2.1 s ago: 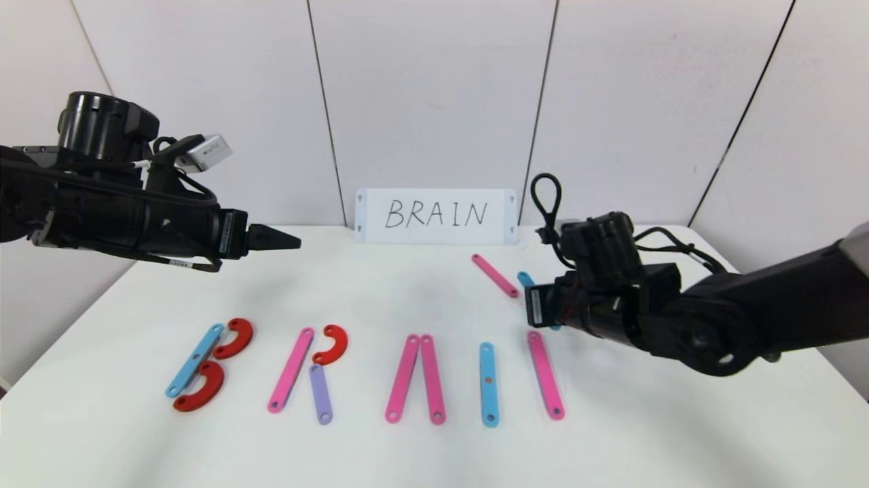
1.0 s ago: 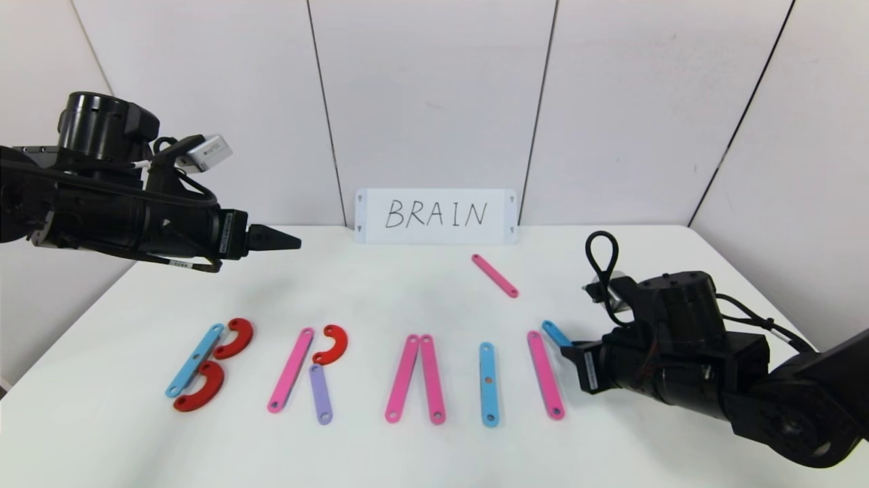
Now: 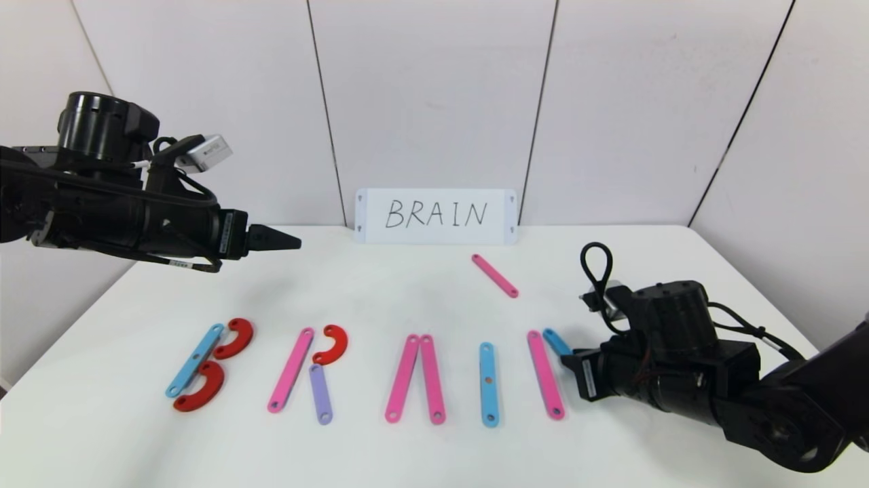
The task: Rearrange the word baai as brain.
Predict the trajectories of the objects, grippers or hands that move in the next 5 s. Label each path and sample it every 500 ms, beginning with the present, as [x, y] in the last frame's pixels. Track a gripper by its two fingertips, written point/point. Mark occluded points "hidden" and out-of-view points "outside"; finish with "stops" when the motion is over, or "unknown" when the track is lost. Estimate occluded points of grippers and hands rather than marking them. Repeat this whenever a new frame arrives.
pink plastic strip: [496, 275] [496, 275] [496, 275] [496, 275] [496, 275] [496, 275] [496, 275] [496, 275] [498, 274] [511, 269] [555, 278]
robot's right gripper: [569, 357]/[580, 354] [558, 355]/[602, 345] [541, 320]/[593, 309] [517, 275]/[567, 264] [498, 273]/[544, 258] [486, 276]/[529, 261] [486, 283]/[524, 270] [499, 280]/[508, 276] [501, 280]/[507, 278] [511, 267]/[517, 266] [560, 272]/[567, 272]

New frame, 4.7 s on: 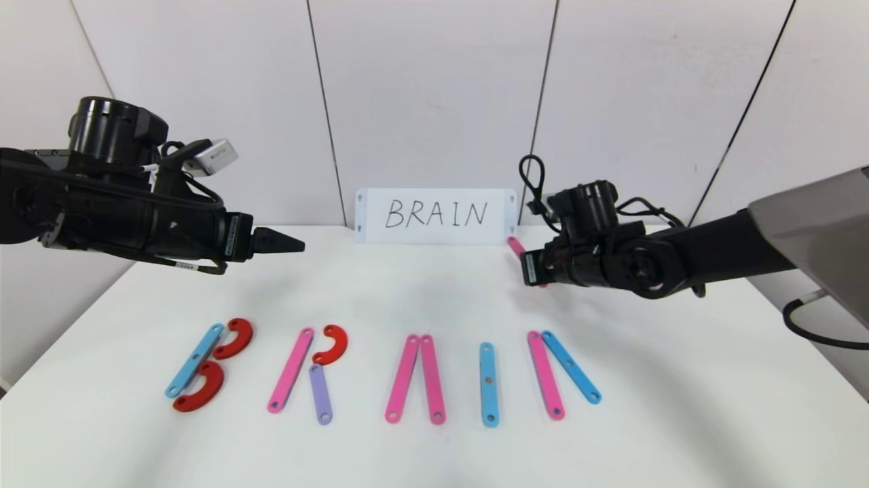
pink plastic strip: [528, 263] [576, 291] [594, 330] [595, 349] [597, 356] stops
robot's left gripper: [249, 244]/[297, 246] [249, 243]/[296, 246] [249, 243]/[297, 246] [248, 243]/[296, 245] [248, 242]/[296, 245] [248, 242]/[296, 245] [247, 242]/[296, 244] [240, 240]/[289, 243] [207, 263]/[262, 269] [136, 319]/[199, 339] [24, 412]/[95, 460]
robot's right gripper: [531, 263]/[538, 262] [580, 292]/[588, 293] [597, 332]/[606, 332] [597, 349]/[606, 350] [599, 357]/[609, 357] [585, 356]/[625, 360] [576, 342]/[640, 348] [577, 316]/[640, 314] [610, 297]/[675, 291] [708, 323]/[782, 312] [848, 393]/outside

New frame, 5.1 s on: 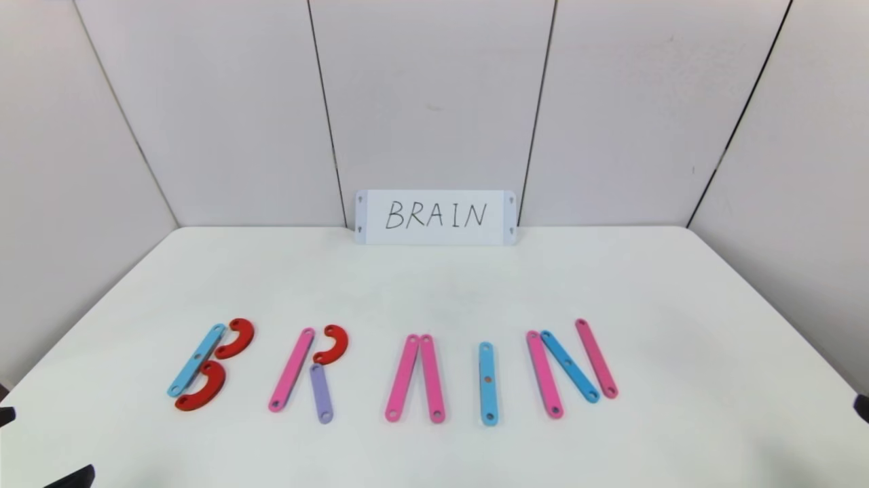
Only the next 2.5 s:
robot's left gripper: [7, 418]/[81, 468] outside outside outside outside outside

